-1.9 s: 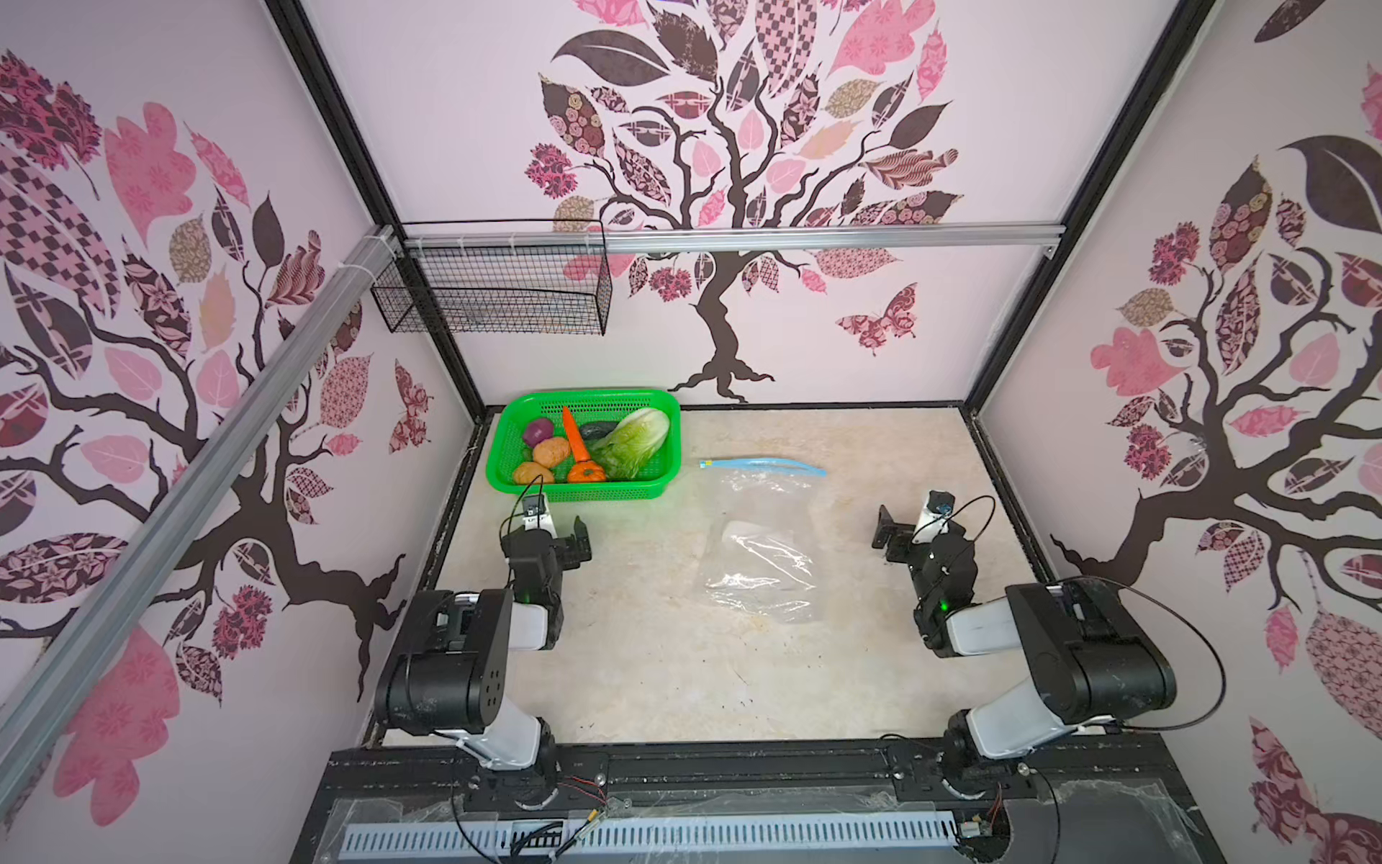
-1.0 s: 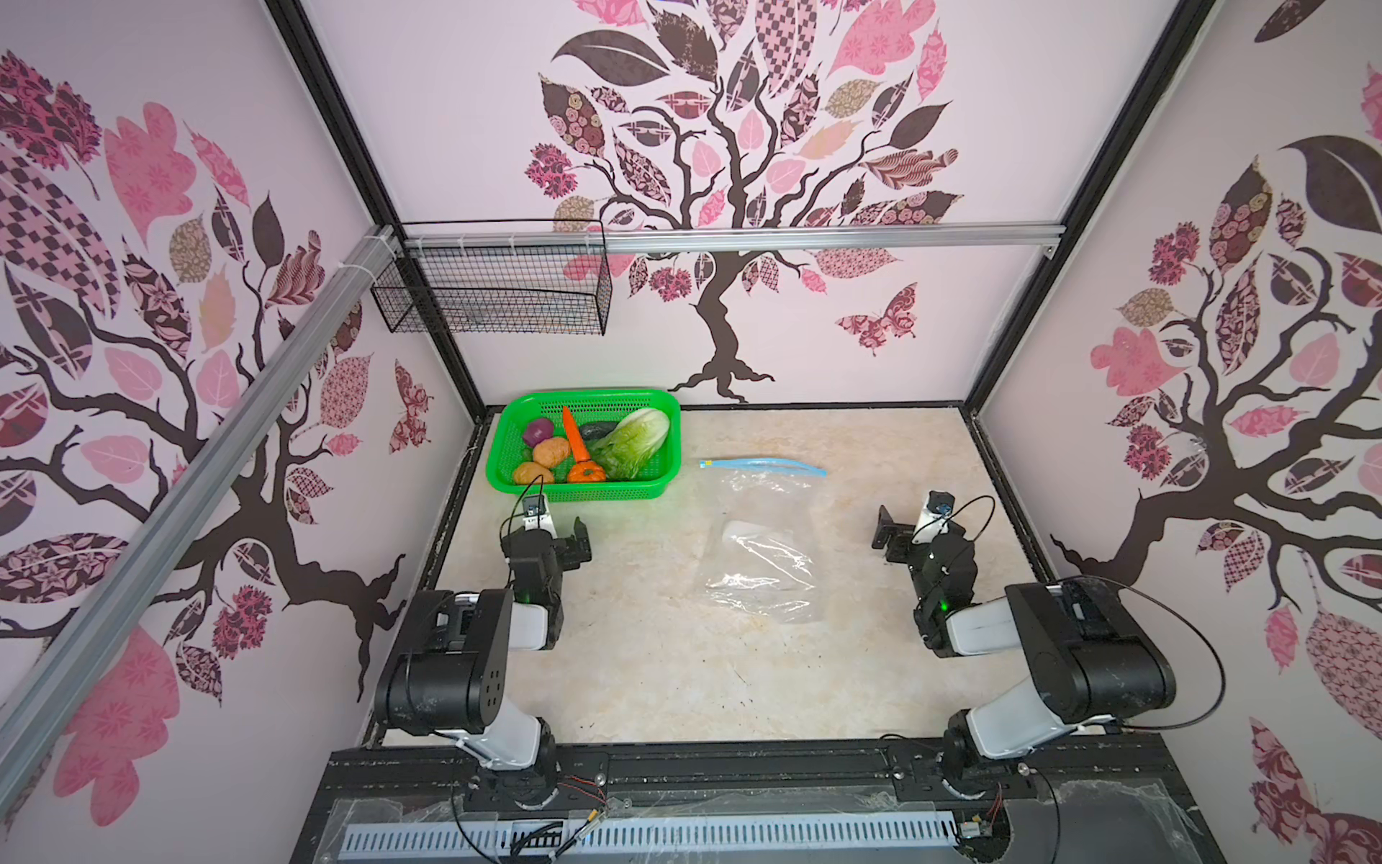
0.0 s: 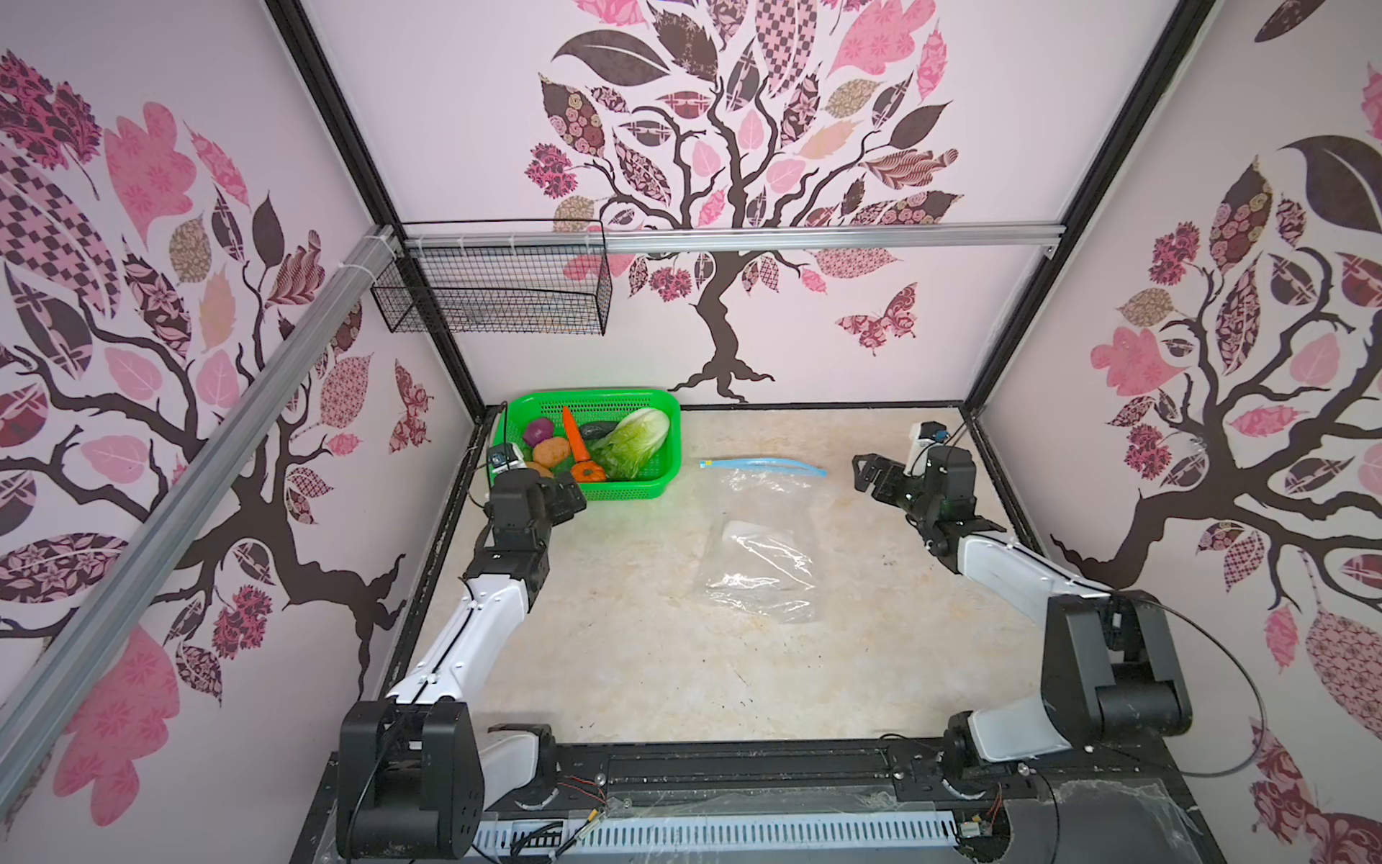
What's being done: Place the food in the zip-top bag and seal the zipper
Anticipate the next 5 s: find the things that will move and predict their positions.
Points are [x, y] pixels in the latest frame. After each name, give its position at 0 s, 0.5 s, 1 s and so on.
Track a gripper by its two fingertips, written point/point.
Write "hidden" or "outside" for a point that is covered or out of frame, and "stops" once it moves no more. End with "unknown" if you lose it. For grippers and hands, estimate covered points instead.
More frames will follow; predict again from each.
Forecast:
clear zip-top bag with blue zipper: [762, 538] [761, 538] [754, 543] [754, 549] [789, 476] [807, 441] [789, 443] [775, 451] stops
robot's left gripper: [520, 494]/[571, 474] [597, 491]/[639, 475] [614, 498]/[654, 483] [561, 483]/[600, 460] [597, 485]/[634, 465] [667, 500]/[705, 487] [718, 487]/[754, 476] [747, 470]/[780, 460] [764, 468]/[765, 468] stops
robot's right gripper: [852, 459]/[893, 469] [794, 439]/[823, 432] [755, 466]/[777, 448] [771, 497]/[771, 497] [822, 434]/[822, 434] [820, 436]/[820, 436] [780, 483]/[780, 483] [765, 486]/[765, 486] [754, 502]/[768, 493] [767, 471]/[789, 456] [738, 500]/[746, 487]

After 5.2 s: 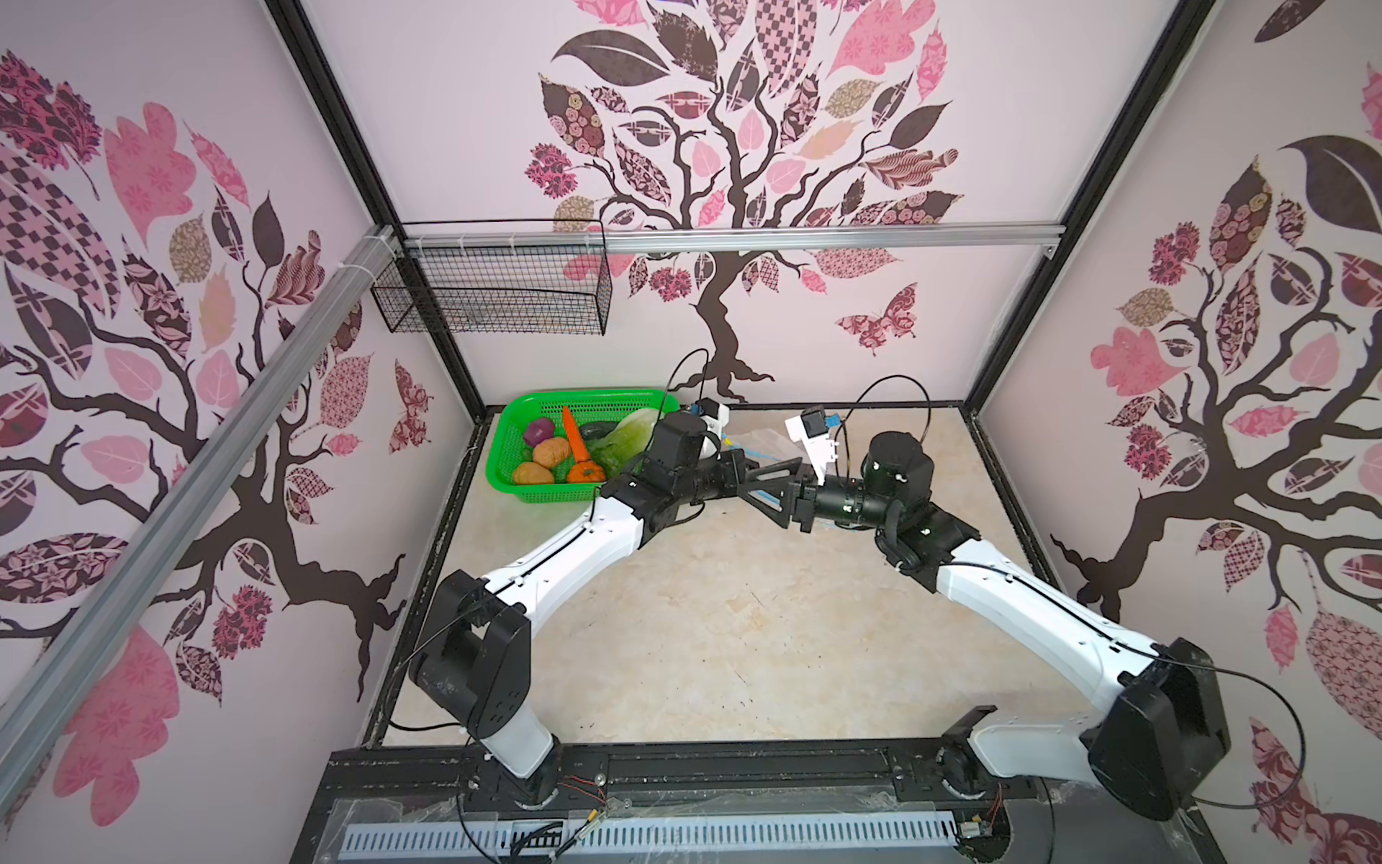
clear zip-top bag with blue zipper: [782, 458] [790, 471] [799, 484] [826, 486] [841, 492] [833, 499] [835, 489] stops
green plastic basket: [585, 443] [585, 443] [585, 443] [585, 443] [585, 443] [585, 443] [585, 443] [595, 451] [626, 481] [637, 500] [639, 503]
orange carrot: [574, 436] [574, 436] [574, 436] [574, 436] [574, 436] [574, 436] [574, 436] [584, 442] [613, 460] hidden [633, 488]
brown potato: [551, 451] [551, 451] [551, 451] [551, 451] [551, 451] [551, 451] [551, 451] [560, 458] [587, 477] hidden [605, 495]
yellow-brown potato: [531, 473] [531, 473] [531, 473] [531, 473] [531, 473] [531, 473] [531, 473] [539, 480] [564, 499] hidden [574, 514]
napa cabbage: [630, 443] [630, 443] [630, 443] [630, 443] [630, 443] [630, 443] [630, 443] [641, 453] [676, 487] [685, 511] [687, 516]
purple onion: [538, 432] [538, 432] [538, 432] [538, 432] [538, 432] [538, 432] [538, 432] [549, 437] [581, 451] hidden hidden
small orange pumpkin: [585, 473] [585, 473] [585, 473] [585, 473] [585, 473] [585, 473] hidden hidden hidden [624, 536] [624, 536]
dark eggplant: [602, 430] [602, 430] [602, 430] [602, 430] [602, 430] [602, 430] [602, 430] [613, 437] [643, 460] hidden [667, 486]
robot's left gripper: [757, 469]/[758, 468] [754, 466]/[755, 466] [752, 471]/[754, 470] [810, 477]/[812, 477] [793, 490]/[807, 491] [703, 467]/[740, 464] [642, 473]/[679, 467] [664, 473]/[699, 469] [702, 544]/[738, 543] [676, 516]/[710, 510] [618, 463]/[649, 455]
robot's right gripper: [739, 490]/[746, 476] [774, 460]/[795, 443] [775, 473]/[780, 470] [831, 451]/[831, 451] [816, 487]/[816, 487] [806, 484]/[806, 484] [813, 483]/[813, 483] [823, 476]/[823, 476] stops

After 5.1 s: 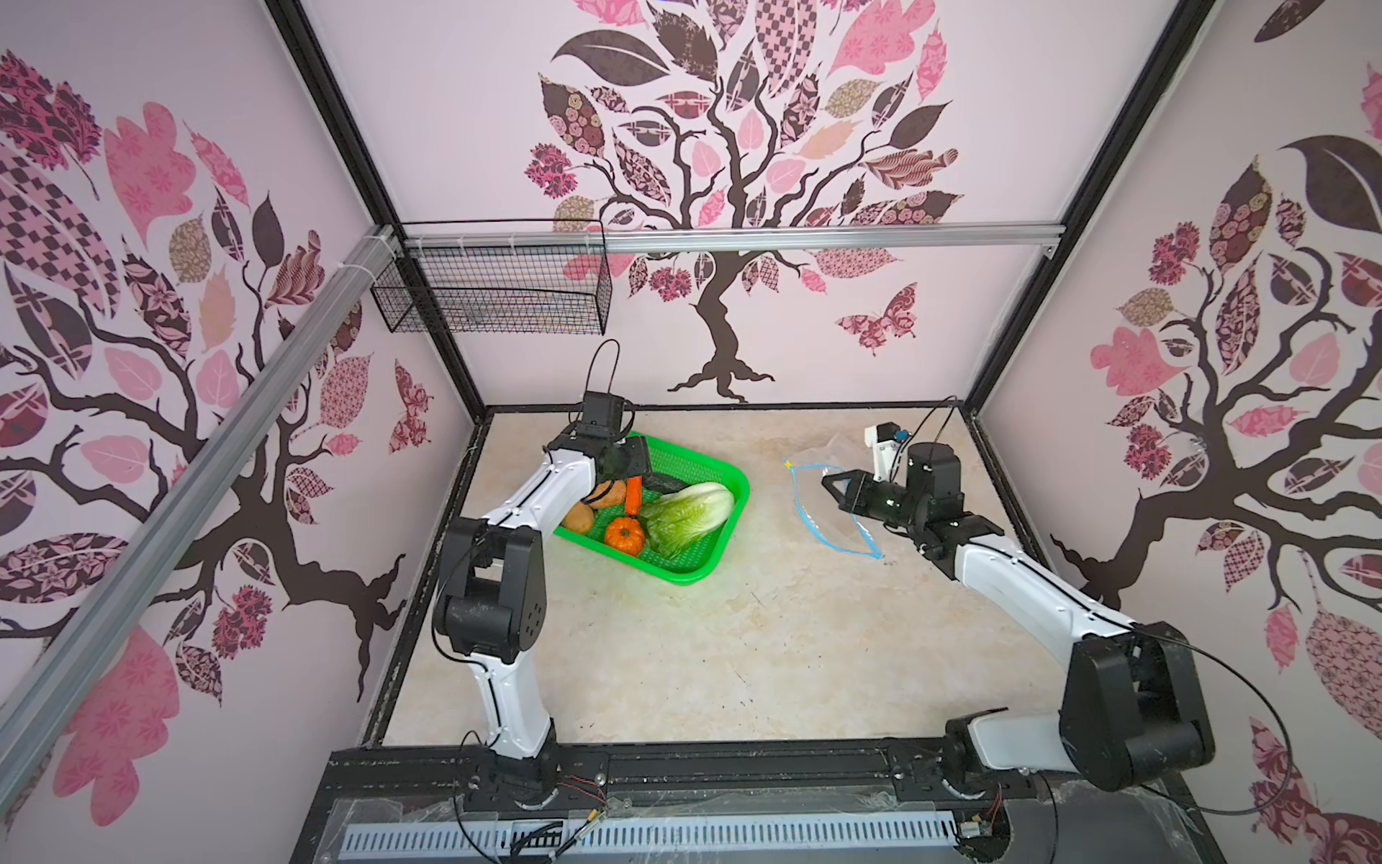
clear zip-top bag with blue zipper: [844, 492] [844, 492] [844, 492] [842, 491] [827, 492] [805, 484] [792, 482] [791, 481] [802, 496] [814, 516] [813, 510]
orange carrot: [633, 488] [633, 488] [634, 487] [638, 467] [687, 453] [741, 442] [764, 441] [778, 475] [791, 498] [805, 516] [813, 509]
robot's left gripper: [616, 464]/[647, 458] [623, 468]/[645, 465] [632, 477]/[639, 476] [624, 451]/[633, 449] [686, 439]/[694, 437] [734, 417]/[742, 416] [760, 416]/[767, 417] [770, 449]/[778, 450] [784, 486]/[792, 487] [775, 506]/[802, 507] [753, 490]/[784, 489]
robot's right gripper: [823, 479]/[823, 479] [823, 479]/[823, 479] [825, 478]/[825, 478] [825, 475]/[825, 475] [809, 468]/[809, 468] [798, 454]/[798, 454] [781, 444]/[781, 444] [793, 442]/[793, 442] [800, 457]/[800, 457] [798, 482]/[798, 482] [796, 472]/[796, 472]

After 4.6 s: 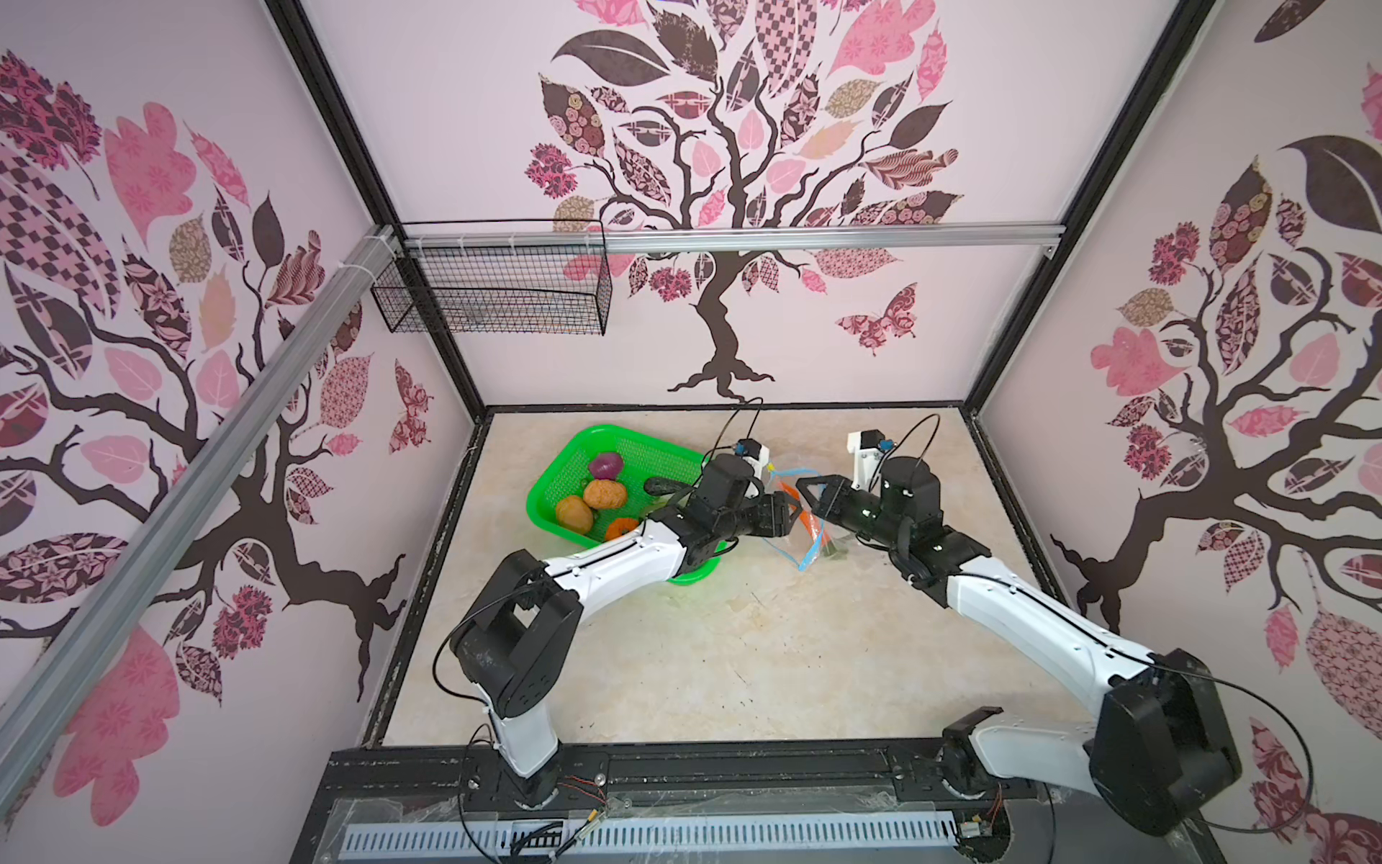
orange carrot: [805, 516] [815, 507] [823, 502] [828, 503] [831, 503] stops
brown potato: [605, 495] hidden [605, 495] [605, 495] [609, 496] [613, 498] [619, 501] [612, 492] [626, 459] [727, 478] [798, 500]
robot's left gripper: [772, 507]/[802, 508] [725, 483]/[756, 480] [610, 467]/[646, 458] [577, 477]/[620, 468] [585, 497]/[625, 488] [592, 495]/[632, 485] [597, 499]/[635, 493] [597, 494]/[626, 490] [608, 461]/[639, 455] [720, 482]/[748, 480] [784, 500]/[812, 505]
robot's right gripper: [797, 482]/[797, 482] [798, 470]/[798, 470] [812, 467]/[812, 467] stops

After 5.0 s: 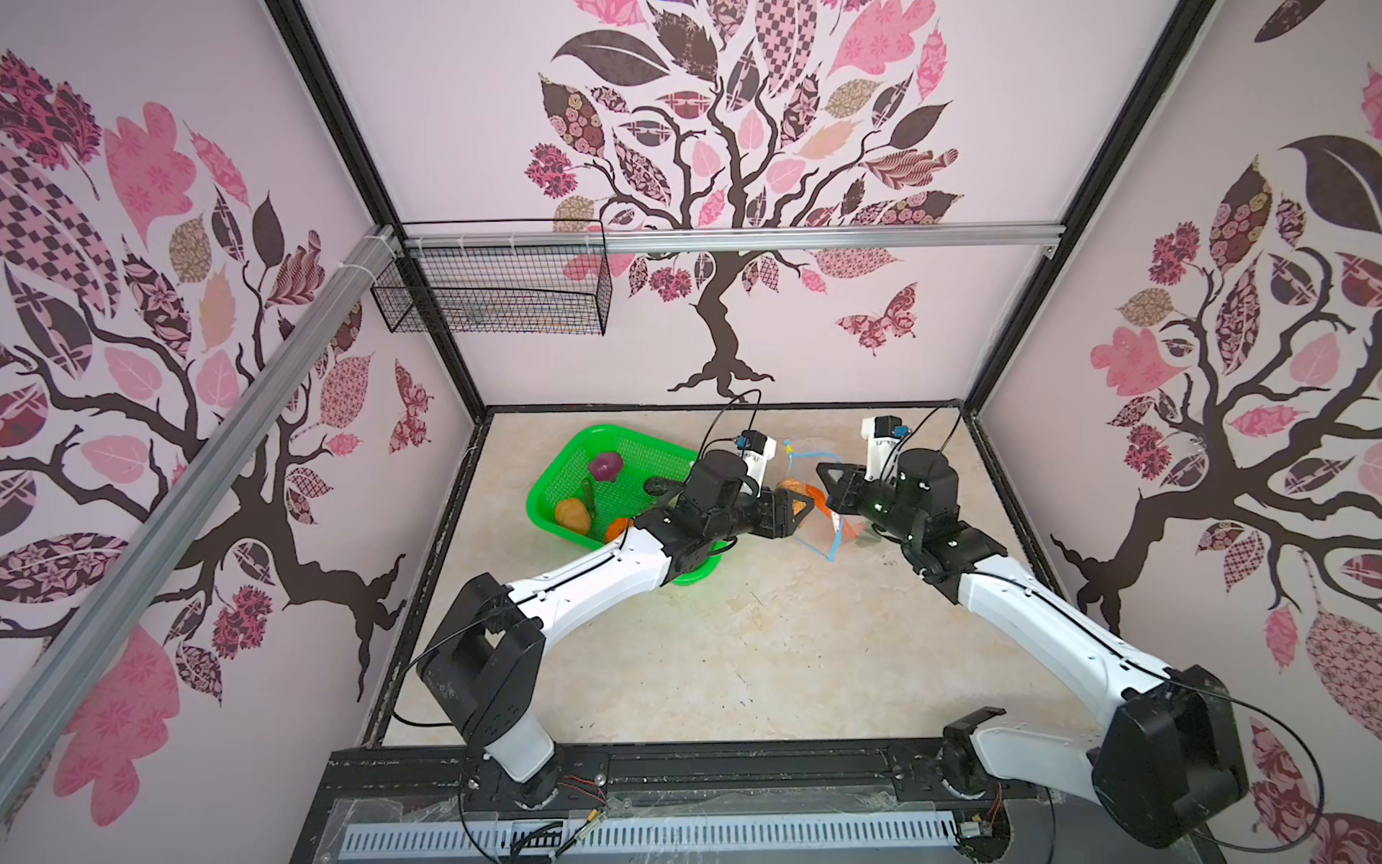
brown potato: [797, 499] [812, 511] [823, 518] stops
robot's left gripper: [784, 500]/[812, 505] [796, 504]/[825, 508] [784, 508]/[829, 513] [730, 476]/[781, 480] [638, 482]/[691, 482] [561, 493]/[612, 482] [560, 505]/[608, 493] [571, 506]/[617, 494] [575, 513]/[617, 502] [581, 516]/[610, 509] [583, 501]/[606, 495]

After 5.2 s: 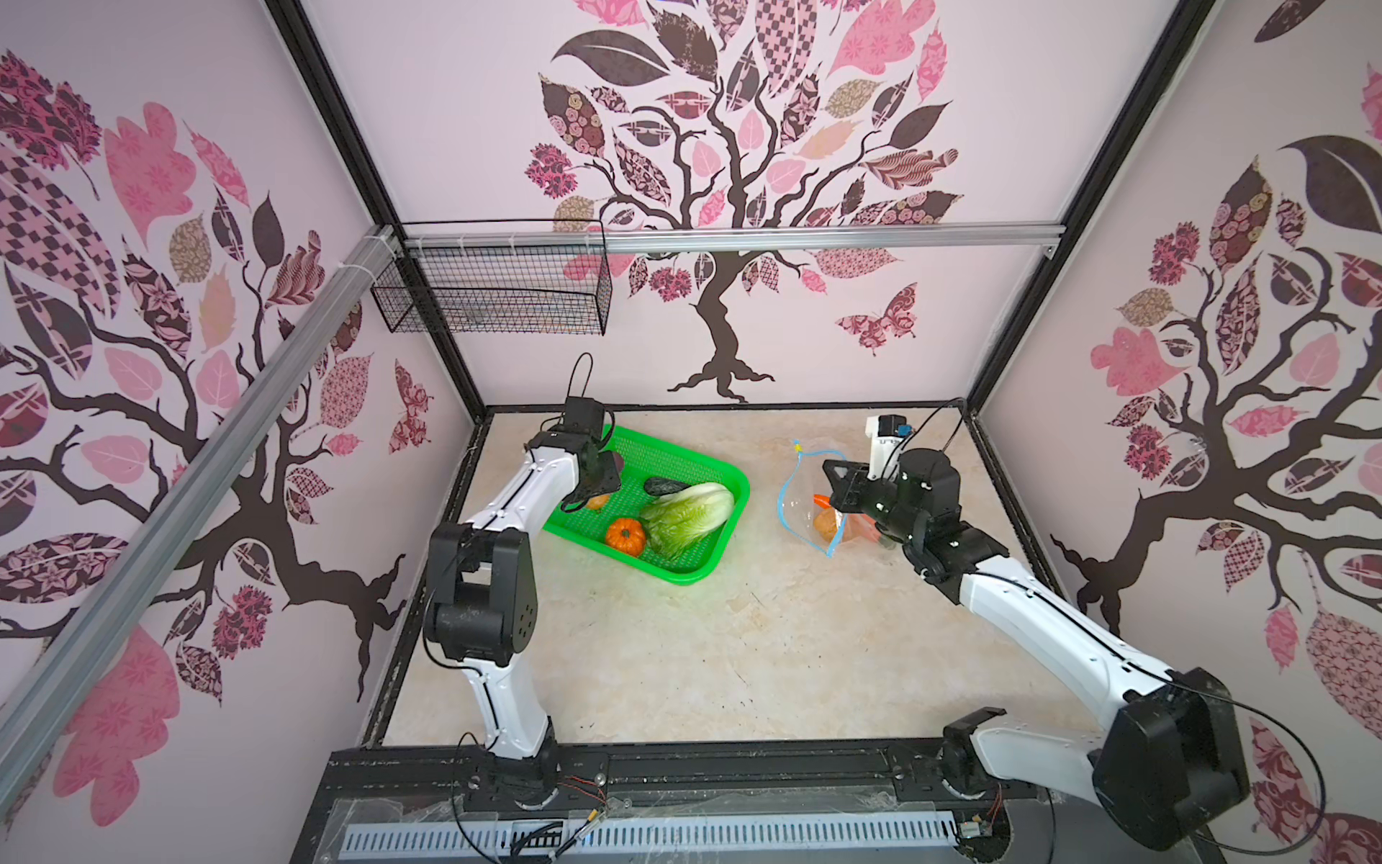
clear zip-top bag with blue zipper: [831, 503] [831, 503] [831, 503] [830, 503] [831, 502] [828, 501] [822, 489] [815, 474] [824, 474] [836, 489] [836, 494]
orange carrot: [851, 518] [851, 518] [851, 518] [845, 518] [846, 518] [841, 517] [830, 503] [817, 487] [816, 473] [840, 488] [839, 503]
brown potato: [827, 523] [827, 523] [827, 523] [825, 524] [834, 525] [841, 528] [828, 521] [811, 512] [823, 513] [858, 528] [866, 531]
yellow-brown potato: [596, 497] [676, 492] [773, 490] [804, 512] [815, 518] [821, 527] [808, 517] [790, 502] [803, 504] [835, 516] [845, 523]
robot's left gripper: [585, 488]/[609, 482] [657, 469]/[680, 465] [778, 489]/[799, 494] [809, 500]/[828, 503] [793, 498]/[829, 500] [772, 488]/[813, 490] [777, 518]/[788, 517] [781, 477]/[782, 477] [777, 456]/[778, 456] [782, 485]/[806, 486] [636, 498]/[672, 485]
robot's right gripper: [825, 462]/[825, 462] [825, 462]/[825, 462] [823, 463]/[823, 463] [820, 463]/[820, 463] [816, 464]/[816, 464] [820, 464]/[820, 464] [821, 464]/[821, 464] [840, 447]/[840, 447] [869, 433]/[869, 433] [860, 440]/[860, 440] [850, 454]/[850, 454]

